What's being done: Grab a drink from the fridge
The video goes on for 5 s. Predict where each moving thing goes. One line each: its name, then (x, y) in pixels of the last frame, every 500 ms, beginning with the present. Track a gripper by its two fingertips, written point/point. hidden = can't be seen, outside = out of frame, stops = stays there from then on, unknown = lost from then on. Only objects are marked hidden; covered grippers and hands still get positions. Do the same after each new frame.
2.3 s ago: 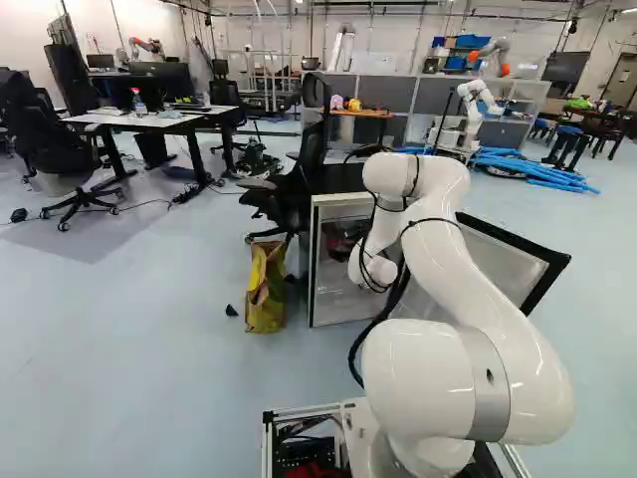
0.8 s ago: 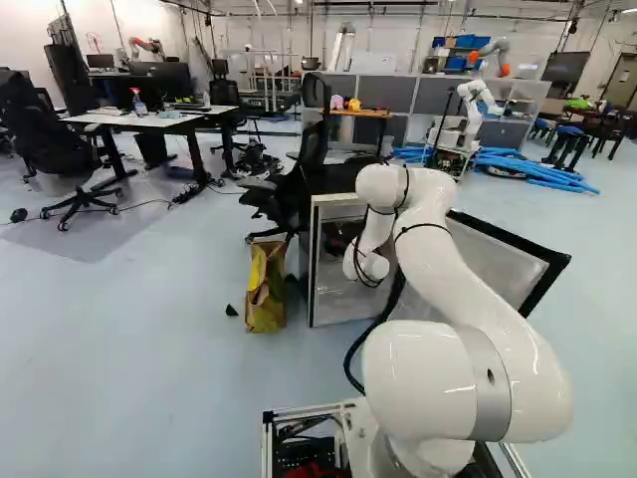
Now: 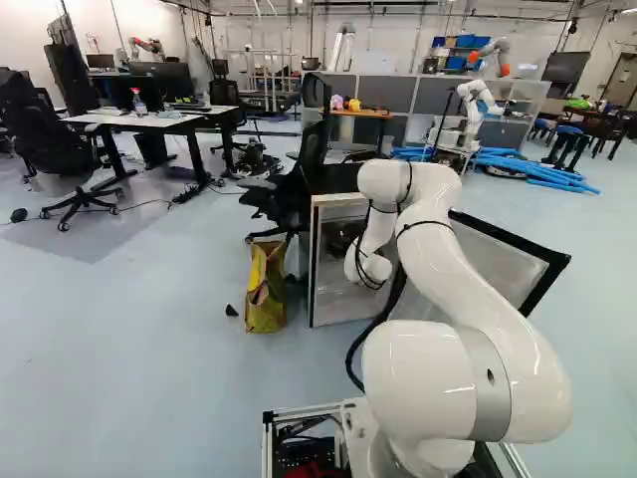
red soda can: (336, 242) (340, 242) (343, 243) (349, 244) (357, 246) (365, 244) (369, 240) (373, 235) (377, 231) (379, 224) (379, 218)
robot's right gripper: (326, 245)/(335, 243) (329, 247)/(338, 245) (332, 248)/(342, 246) (341, 247)/(352, 246) (351, 248)/(362, 247) (362, 249)/(374, 249) (370, 246)/(383, 246) (371, 237)/(385, 238) (371, 228)/(384, 229) (370, 219)/(384, 219) (371, 213)/(385, 213)

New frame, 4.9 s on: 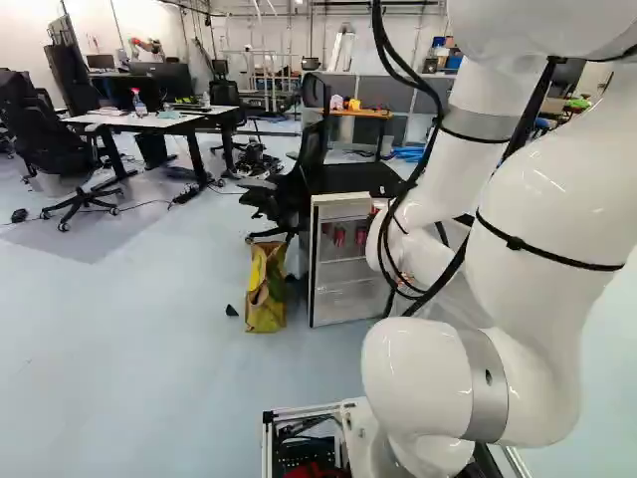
red soda can: (379, 219) (379, 214) (377, 207) (376, 199) (376, 190) (375, 181) (374, 174) (369, 171) (364, 172) (359, 174) (355, 173)
robot's right gripper: (371, 214)/(385, 214) (371, 210)/(385, 210) (370, 205)/(384, 205) (369, 201)/(383, 200) (369, 196)/(383, 195) (368, 191)/(382, 190) (365, 185)/(379, 184) (362, 175)/(375, 174) (358, 172)/(370, 171) (354, 173)/(366, 172) (349, 172)/(361, 170)

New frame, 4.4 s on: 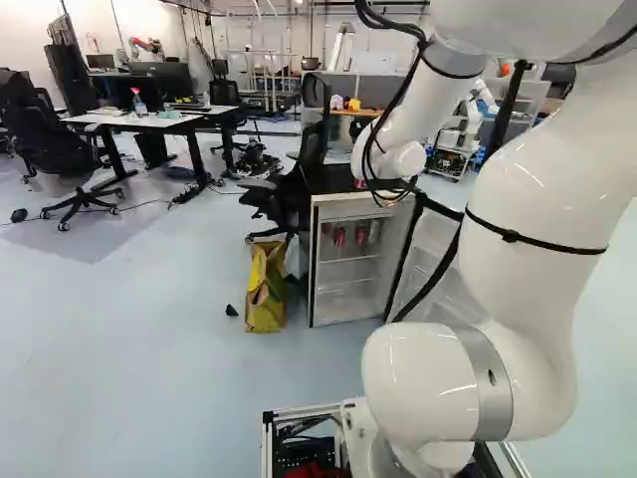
red soda can: (360, 174) (356, 173) (352, 172) (348, 172) stops
robot's right gripper: (355, 173)/(367, 172) (350, 172)/(362, 171) (346, 171)/(357, 170) (342, 172)/(354, 171) (338, 170)/(349, 169) (338, 169)/(349, 169) (329, 169)/(360, 168) (331, 174)/(364, 172) (339, 175)/(374, 175) (353, 179)/(391, 181) (370, 186)/(410, 189)

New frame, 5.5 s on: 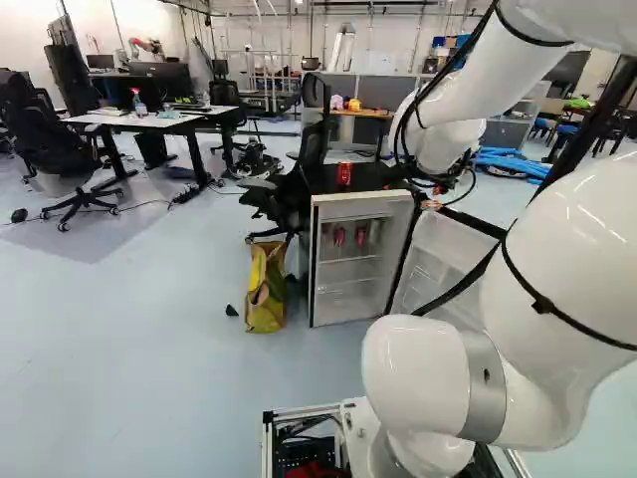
robot's right gripper: (388, 187)/(431, 193) (406, 188)/(451, 197) (423, 189)/(470, 199) (441, 190)/(489, 202) (455, 189)/(505, 202) (467, 190)/(516, 204) (471, 192)/(519, 207) (474, 196)/(521, 210) (477, 199)/(522, 214) (481, 203)/(524, 219) (480, 212)/(522, 228)

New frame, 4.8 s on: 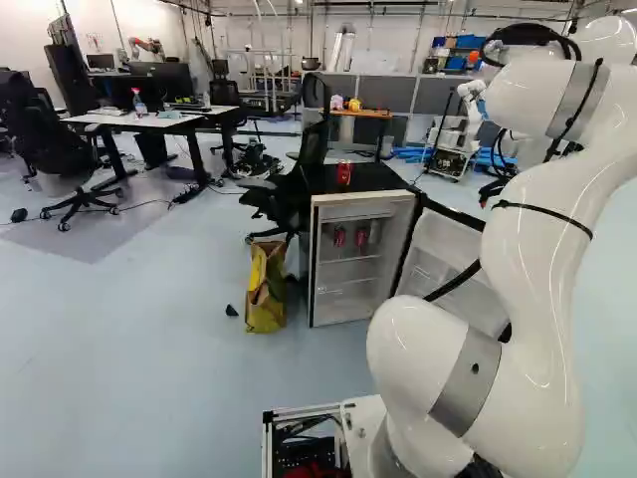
black mini fridge door: (470, 287) (470, 287) (470, 287) (468, 288) (464, 290) (454, 293) (439, 296) (423, 296) (407, 296) (390, 296) (380, 291)
robot's right gripper: (482, 208)/(524, 224) (479, 215)/(520, 231) (478, 219)/(519, 235) (476, 224)/(519, 242) (472, 229)/(517, 248) (466, 233)/(511, 252) (457, 237)/(503, 257) (446, 242)/(493, 262) (433, 245)/(480, 264) (421, 250)/(469, 265) (407, 252)/(455, 262)

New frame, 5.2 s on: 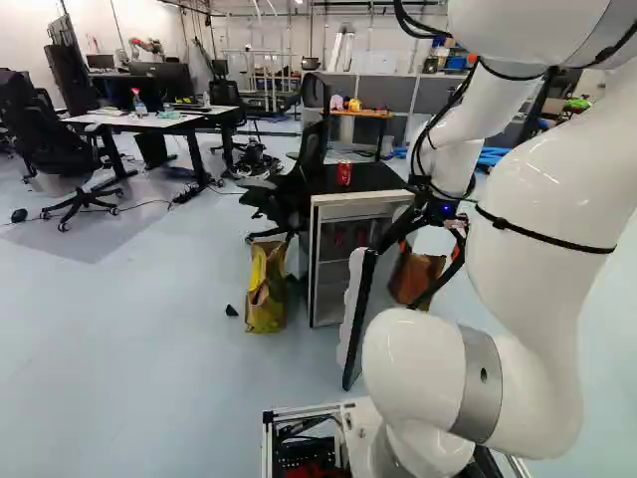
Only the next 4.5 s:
black mini fridge door: (376, 290) (370, 282) (368, 277) (367, 272) (365, 268) (364, 266) stops
robot's right gripper: (401, 251)/(447, 259) (384, 247)/(428, 251) (369, 241)/(411, 242) (358, 235)/(398, 234) (351, 230)/(389, 228) (350, 228)/(387, 226) (347, 224)/(384, 222) stops

